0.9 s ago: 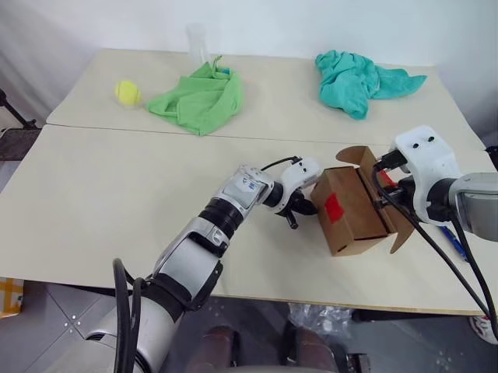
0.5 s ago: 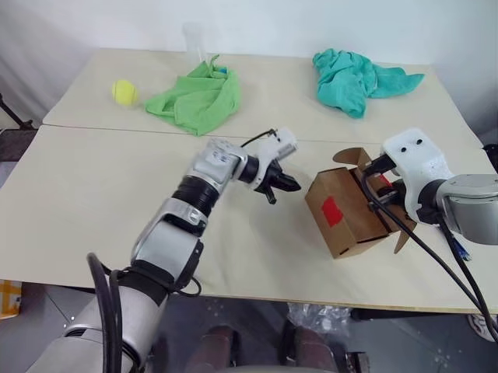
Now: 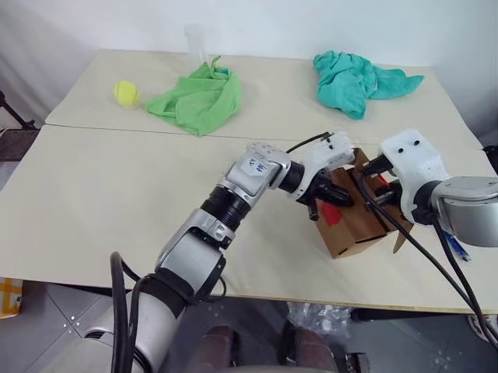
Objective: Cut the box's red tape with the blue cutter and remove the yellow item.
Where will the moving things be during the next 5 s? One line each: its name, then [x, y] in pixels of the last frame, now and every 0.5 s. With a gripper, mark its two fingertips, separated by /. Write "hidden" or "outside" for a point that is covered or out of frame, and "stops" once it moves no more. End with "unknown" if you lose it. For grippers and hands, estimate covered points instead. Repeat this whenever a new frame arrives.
cardboard box with red tape: [356, 207] [355, 205] [360, 208] [348, 221] [352, 224] [357, 227] [359, 230] [361, 226] [358, 225] [354, 226] [352, 226]
yellow and white capsule toy: hidden hidden hidden [314, 222] [332, 229] [351, 235] [358, 245] [359, 246] [345, 246] [335, 245] [329, 242]
left gripper: [352, 204]/[350, 199] [341, 200]/[339, 195] [322, 200]/[321, 196] [277, 218]/[275, 213] [306, 212]/[305, 207] [335, 207]/[334, 201] [357, 209]/[356, 204] [337, 212]/[335, 206] [317, 218]/[315, 214] [308, 223]/[306, 218] [300, 227]/[299, 223]
right gripper: [369, 204]/[372, 199] [368, 205]/[371, 200] [384, 200]/[384, 196] [391, 221]/[393, 218] [389, 221]/[391, 218] [387, 221]/[389, 218] [387, 225]/[389, 221] [391, 220]/[393, 216] [392, 217]/[395, 212] [386, 219]/[389, 215] [378, 224]/[381, 220]

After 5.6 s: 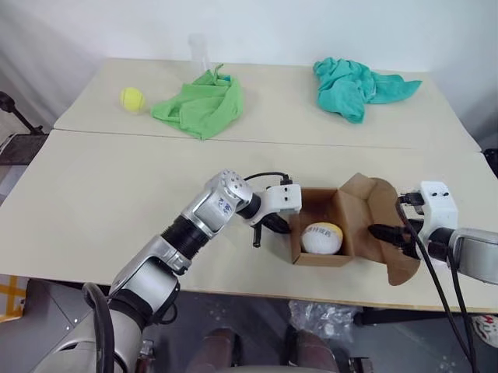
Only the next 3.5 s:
cardboard box with red tape: [349, 227] [360, 224] [360, 224] [360, 222] [357, 222] [353, 222] stops
yellow and white capsule toy: [321, 239] [321, 239] [322, 239] [323, 243] [333, 230] [327, 195] [240, 142] [188, 175]
left gripper: [291, 232]/[290, 228] [282, 220]/[280, 215] [307, 220]/[313, 193] [327, 251]/[336, 220] [338, 239]/[342, 216] [336, 193]/[335, 178] [248, 140]/[244, 129] [199, 177]/[191, 165]
right gripper: [368, 229]/[370, 226] [397, 190]/[438, 173] [397, 216]/[433, 185] [393, 237]/[430, 203] [399, 239]/[439, 205] [405, 229]/[443, 193] [395, 203]/[420, 163] [381, 192]/[394, 152]

